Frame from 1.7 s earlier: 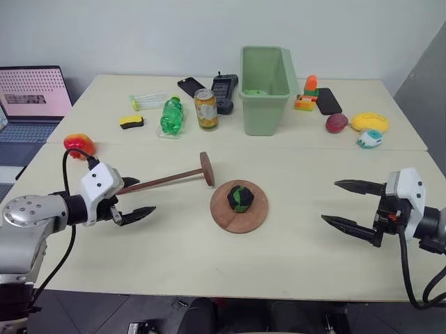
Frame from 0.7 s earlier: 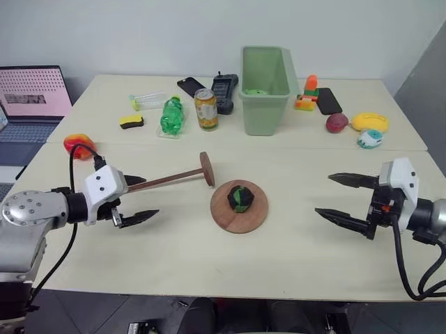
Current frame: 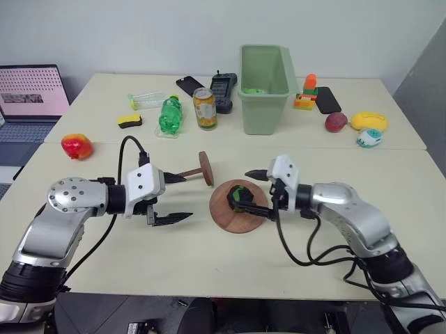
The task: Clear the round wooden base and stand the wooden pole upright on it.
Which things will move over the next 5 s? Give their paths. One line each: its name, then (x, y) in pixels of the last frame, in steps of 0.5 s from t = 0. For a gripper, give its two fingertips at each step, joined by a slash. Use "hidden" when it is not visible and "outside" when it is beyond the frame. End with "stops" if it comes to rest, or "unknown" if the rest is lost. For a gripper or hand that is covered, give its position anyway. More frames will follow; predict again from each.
black and green ball: (240, 199) (242, 197) (267, 190) (348, 180) (364, 188) (365, 188) (372, 189) (370, 189) (370, 189) (372, 190) (374, 191)
wooden pole with disc top: (176, 177) (176, 177) (176, 177) (176, 177) (172, 178) (172, 178) (178, 175) (176, 175) (177, 175) (191, 132) (225, 82)
left gripper: (187, 180)/(194, 214) (193, 179)/(199, 213) (213, 173)/(219, 208) (271, 161)/(279, 196) (254, 152)/(263, 186) (190, 142)/(200, 174) (175, 162)/(181, 188) (183, 164)/(187, 184) (186, 168)/(188, 183) (197, 137)/(200, 145) (231, 98)/(235, 105)
right gripper: (245, 174)/(233, 202) (242, 181)/(233, 201) (262, 181)/(255, 193) (342, 169)/(333, 178) (355, 165)/(335, 178) (313, 161)/(291, 188) (269, 190)/(257, 223) (265, 199)/(254, 235) (264, 195)/(253, 232) (274, 192)/(262, 228) (287, 191)/(272, 224)

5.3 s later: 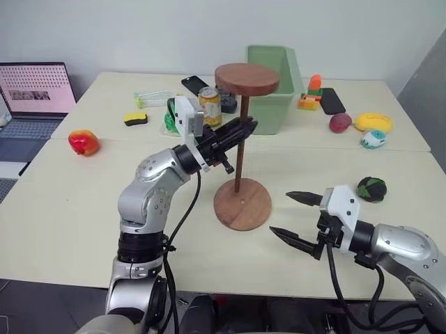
wooden pole with disc top: (245, 103) (252, 119) (258, 125) (259, 127) (259, 128) (258, 129) (256, 130) (254, 131) (251, 131) (252, 131) (258, 132)
left gripper: (252, 118)/(258, 122) (260, 131)/(265, 137) (264, 138)/(269, 143) (266, 139)/(270, 145) (265, 140)/(270, 145) (265, 141)/(269, 146) (263, 142)/(268, 147) (261, 142)/(265, 147) (259, 142)/(263, 147) (259, 143)/(263, 148) (264, 143)/(269, 148)
right gripper: (286, 193)/(269, 227) (280, 199)/(265, 231) (280, 202)/(265, 235) stops

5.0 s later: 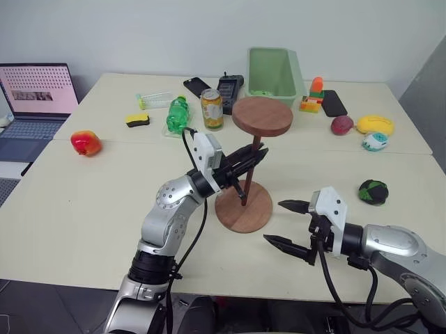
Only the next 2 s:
wooden pole with disc top: (258, 132) (259, 134) (257, 138) (254, 142) (252, 145)
left gripper: (264, 143)/(269, 148) (265, 144)/(270, 150) (259, 155)/(266, 163) (251, 168)/(260, 179) (252, 176)/(262, 191)

